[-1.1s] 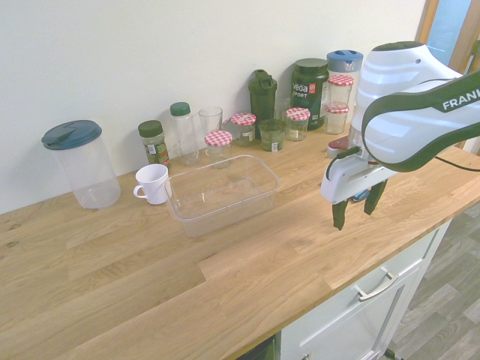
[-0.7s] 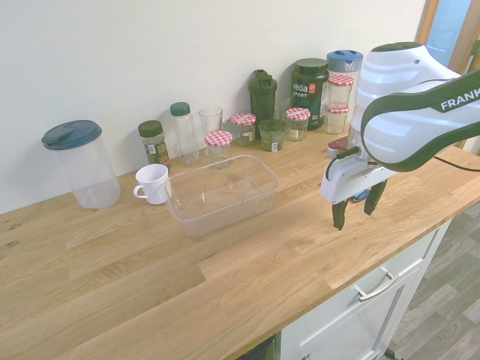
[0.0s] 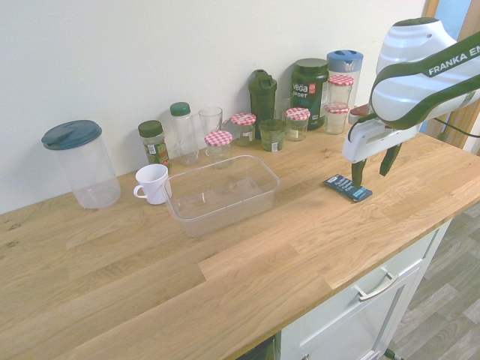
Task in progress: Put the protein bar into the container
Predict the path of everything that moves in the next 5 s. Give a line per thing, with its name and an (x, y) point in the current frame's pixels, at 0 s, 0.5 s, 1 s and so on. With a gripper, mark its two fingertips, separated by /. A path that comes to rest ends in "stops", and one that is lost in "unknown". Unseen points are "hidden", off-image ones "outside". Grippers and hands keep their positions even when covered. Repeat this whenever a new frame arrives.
blue protein bar: (347, 188) (347, 188) (347, 188) (347, 188) (347, 188) (348, 188) (348, 175) (322, 153) (271, 158) (261, 169) (252, 180)
robot gripper: (357, 187)/(383, 175) (344, 184)/(367, 172) (336, 189)/(356, 177) (332, 193)/(352, 181) (333, 192)/(351, 182) (337, 190)/(348, 183) (336, 177)/(348, 170) (308, 154)/(322, 146) (257, 160)/(272, 151) (248, 171)/(262, 162) (239, 182)/(252, 172)

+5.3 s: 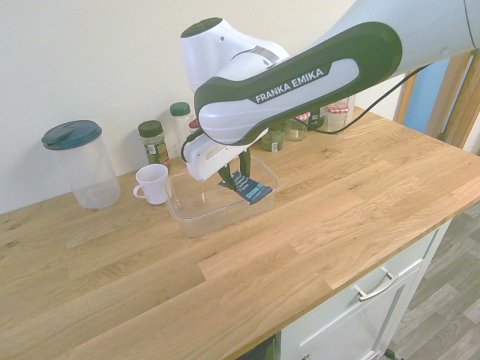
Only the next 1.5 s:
blue protein bar: (245, 187) (244, 193) (243, 198) (242, 202)
robot gripper: (233, 189)/(246, 178) (229, 186)/(247, 173) (225, 183)/(248, 167) (221, 180)/(248, 162)

